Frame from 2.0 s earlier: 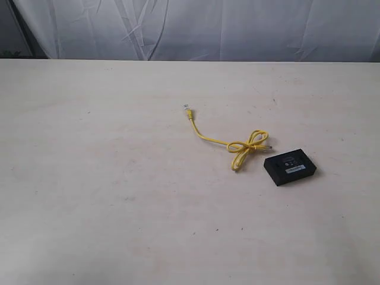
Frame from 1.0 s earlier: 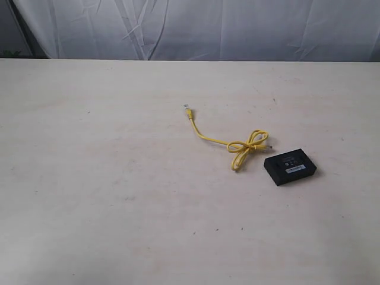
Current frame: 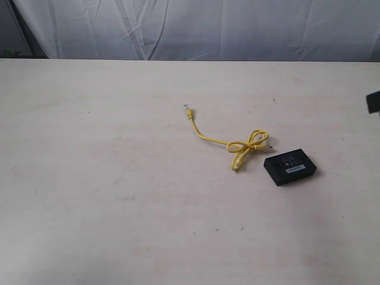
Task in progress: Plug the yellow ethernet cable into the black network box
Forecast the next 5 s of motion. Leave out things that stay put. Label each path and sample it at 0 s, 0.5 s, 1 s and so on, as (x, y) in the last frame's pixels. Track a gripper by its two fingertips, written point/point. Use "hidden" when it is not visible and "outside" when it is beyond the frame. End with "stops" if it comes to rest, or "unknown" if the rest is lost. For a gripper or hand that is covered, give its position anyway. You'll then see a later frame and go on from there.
robot's left gripper: outside outside outside outside outside outside outside outside outside (65, 91)/(65, 90) (146, 86)/(146, 86)
robot's right gripper: (378, 115)/(378, 115) (326, 171)/(326, 171) (314, 177)/(314, 177) (308, 171)/(308, 171) (305, 154)/(305, 154) (299, 160)/(299, 160) (295, 157)/(295, 157) (296, 158)/(296, 158) (295, 158)/(295, 158) stops

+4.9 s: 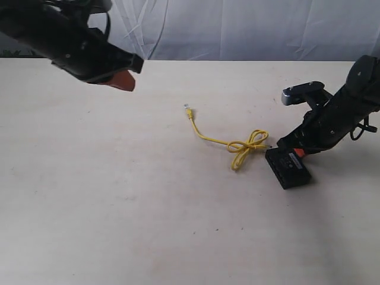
yellow ethernet cable: (235, 144) (235, 144) (235, 144) (235, 144) (221, 144) (181, 141) (126, 159) (80, 189) (109, 208) (132, 213) (151, 214)
robot's left gripper: (136, 87)/(136, 87) (174, 100)/(197, 103) (183, 117)/(210, 119) (185, 116)/(208, 119) (187, 113)/(191, 114) (165, 91)/(169, 94) (141, 112)/(143, 117) (146, 135)/(146, 140) (181, 159)/(182, 165) (204, 163)/(206, 168) (234, 179)/(237, 185)
robot's right gripper: (295, 155)/(295, 155) (294, 152)/(294, 152) (293, 152)/(293, 152) (292, 151)/(292, 151) (291, 151)/(291, 151) (291, 152)/(291, 152) (291, 153)/(291, 153) (291, 155)/(291, 155) (291, 159)/(291, 159) (290, 159)/(290, 159) (287, 160)/(287, 160)

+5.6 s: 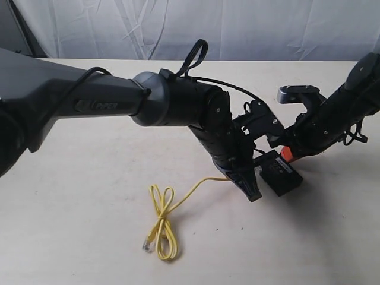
yellow ethernet cable: (173, 215) (170, 220) (173, 221) (177, 222) (181, 223) (181, 223) (181, 223) (182, 228) stops
robot's left gripper: (249, 176)/(252, 181) (233, 174)/(236, 179) (243, 177)/(247, 182) (244, 180)/(247, 185) (247, 177)/(250, 183) (249, 179)/(252, 184) (247, 181)/(250, 187) (251, 188)/(254, 193) (256, 187)/(260, 193) (253, 185)/(257, 191) (251, 184)/(255, 189)
robot's right gripper: (281, 160)/(281, 160) (282, 160)/(282, 160) (289, 155)/(289, 155) (285, 157)/(285, 157) (279, 161)/(279, 161) (278, 160)/(278, 160) (278, 160)/(278, 160) (279, 160)/(279, 160) (279, 160)/(279, 160) (283, 164)/(283, 164) (284, 166)/(284, 166)

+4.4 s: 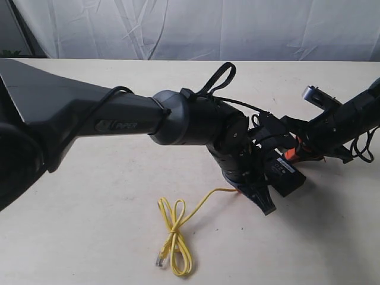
yellow ethernet cable: (183, 229) (183, 229) (182, 229) (182, 229) (181, 229) (183, 227) (185, 225) (187, 221) (187, 221) (184, 225) (183, 228)
black network box: (280, 173) (280, 173) (278, 173) (277, 173) (275, 172) (274, 171) (272, 171) stops
robot's left gripper: (253, 186)/(257, 191) (252, 184)/(255, 190) (249, 180)/(253, 185) (247, 176)/(250, 182) (240, 177)/(243, 183) (244, 172)/(247, 177) (243, 174)/(246, 179) (241, 169)/(243, 174) (242, 167)/(244, 173) (236, 175)/(238, 181) (235, 176)/(238, 182)
robot's right gripper: (282, 161)/(282, 161) (284, 166)/(284, 166) (284, 166)/(284, 166) (280, 165)/(280, 165) (279, 166)/(279, 166) (279, 165)/(279, 165) (278, 164)/(278, 164) (277, 164)/(277, 164) (276, 162)/(276, 162) (273, 160)/(273, 160) (272, 160)/(272, 160)

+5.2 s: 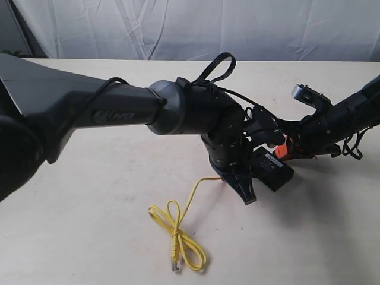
robot's left gripper: (237, 175)/(240, 180) (236, 172)/(239, 178) (238, 174)/(241, 180) (242, 174)/(245, 180) (242, 176)/(245, 181) (241, 176)/(245, 181) (241, 179)/(244, 184) (244, 180)/(247, 186) stops

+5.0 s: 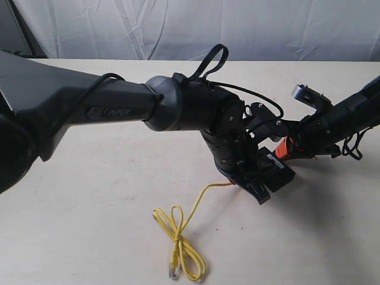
yellow ethernet cable: (186, 234) (187, 238) (186, 242) (186, 240) (181, 241) (179, 247) (181, 247) (184, 246) (186, 244) (187, 243) (189, 242)
robot's left gripper: (246, 180)/(250, 185) (246, 182)/(250, 187) (243, 187)/(247, 192) (233, 176)/(237, 182) (214, 180)/(217, 186) (229, 190)/(232, 195) (232, 191)/(235, 197) (239, 186)/(243, 191) (242, 184)/(245, 189) stops
robot's right gripper: (271, 160)/(271, 160) (271, 160)/(271, 160) (272, 164)/(272, 164) (273, 166)/(273, 166) (281, 163)/(281, 163) (283, 160)/(283, 160) (282, 161)/(282, 161) (276, 162)/(276, 162) stops

